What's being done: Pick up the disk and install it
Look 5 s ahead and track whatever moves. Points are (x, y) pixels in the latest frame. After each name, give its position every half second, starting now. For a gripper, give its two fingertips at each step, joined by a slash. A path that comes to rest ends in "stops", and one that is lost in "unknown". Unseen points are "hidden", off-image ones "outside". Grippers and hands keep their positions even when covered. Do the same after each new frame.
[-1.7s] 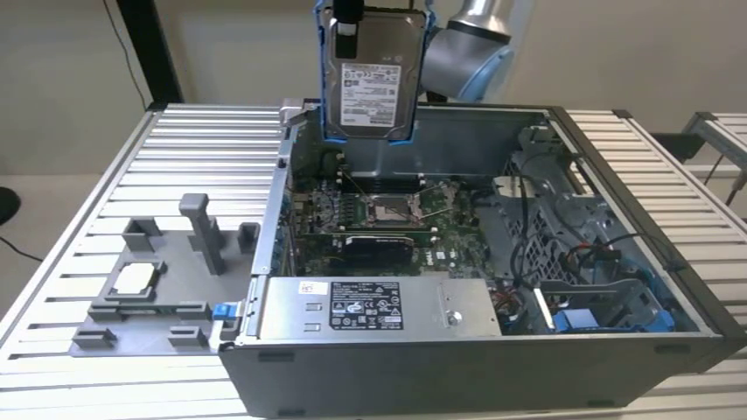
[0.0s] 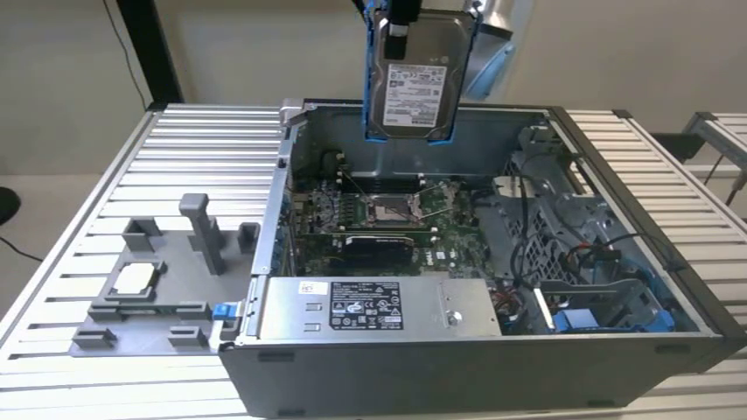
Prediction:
hard disk in blue caddy: (417, 73) (431, 74) (444, 75) (457, 75) (470, 75) (483, 75) (496, 76) (508, 76) (521, 76) (533, 77) (545, 77)
black two-finger gripper: (394, 58)/(393, 52) (408, 59)/(407, 53) (423, 60)/(421, 54) (437, 61)/(435, 55) (451, 61)/(448, 55) (465, 61)/(462, 55) (479, 61)/(475, 55) (493, 61)/(488, 56) (506, 62)/(501, 56) (519, 62)/(514, 56) (532, 63)/(526, 57)

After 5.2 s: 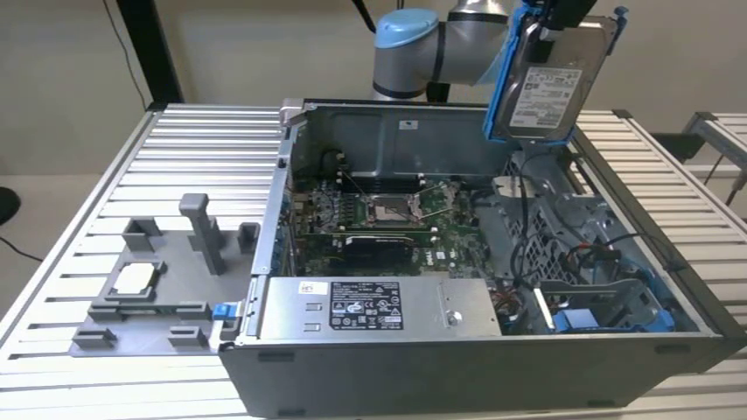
hard disk in blue caddy: (550, 77) (552, 78) (554, 79) (556, 79) (559, 83) (562, 86) (566, 90) (570, 94) (574, 98) (579, 102) (583, 107)
black two-finger gripper: (537, 63)/(531, 57) (539, 63)/(534, 57) (541, 63)/(535, 58) (543, 64)/(537, 58) (545, 67)/(539, 62) (549, 71)/(543, 65) (552, 74)/(546, 69) (556, 78)/(550, 72) (560, 83)/(554, 76) (565, 87)/(558, 80) (569, 92)/(562, 85)

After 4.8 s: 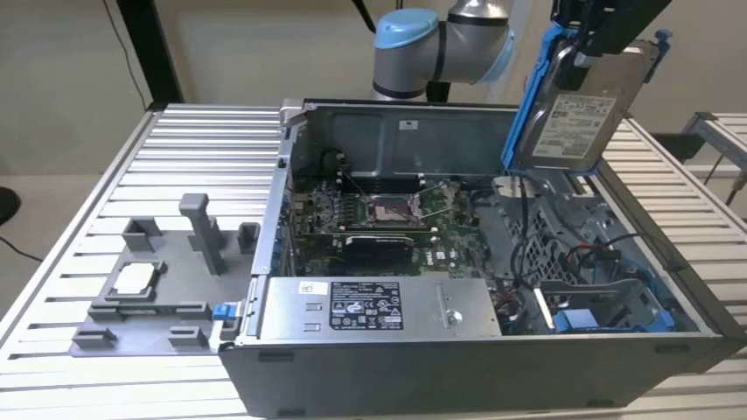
hard disk in blue caddy: (581, 105) (586, 110) (592, 113) (599, 112) (606, 110) (614, 111) (621, 114) (628, 117) (635, 120) (642, 127) (650, 134)
black two-finger gripper: (567, 90)/(560, 83) (572, 95)/(565, 87) (578, 99)/(571, 91) (585, 96)/(578, 88) (592, 94)/(584, 86) (600, 95)/(591, 87) (607, 98)/(599, 90) (615, 101)/(606, 92) (623, 105)/(613, 96) (632, 111)/(621, 102) (640, 118)/(629, 108)

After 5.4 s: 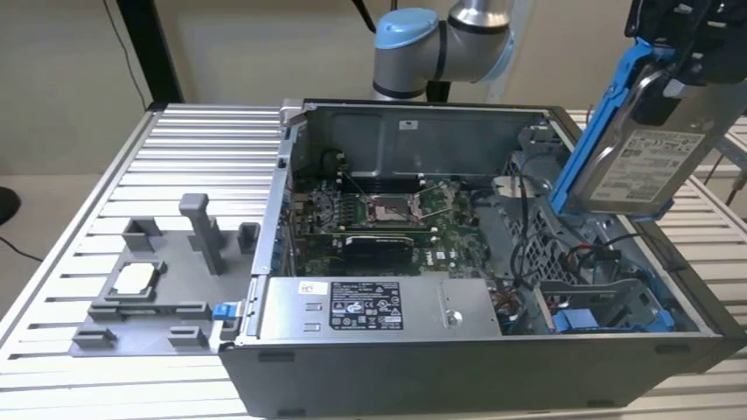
hard disk in blue caddy: (656, 140) (665, 147) (674, 156) (681, 162) (687, 167) (691, 170) (691, 175) (689, 179) (687, 184) (686, 190) (684, 198)
black two-finger gripper: (647, 124)/(636, 114) (657, 133)/(645, 122) (667, 142)/(654, 130) (675, 149)/(662, 137) (683, 156)/(669, 143) (687, 160)/(673, 147) (687, 165)/(673, 152) (685, 170)/(671, 157) (683, 175)/(670, 162) (682, 180)/(669, 167) (682, 189)/(669, 176)

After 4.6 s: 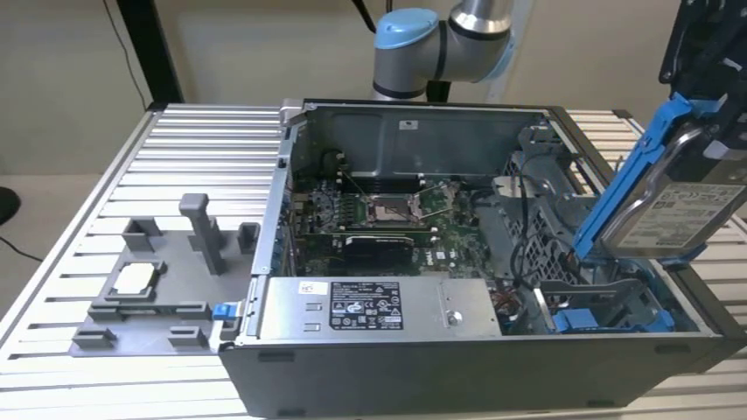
hard disk in blue caddy: (686, 191) (684, 200) (682, 208) (676, 217) (663, 225) (652, 232) (645, 238) (637, 244) (629, 250) stops
black two-finger gripper: (682, 181)/(669, 168) (682, 191)/(669, 178) (683, 201)/(670, 188) (678, 211)/(666, 197) (666, 220)/(654, 206) (656, 228)/(644, 214) (649, 234)/(638, 220) (642, 241)/(632, 227) (635, 247)/(626, 233) stops

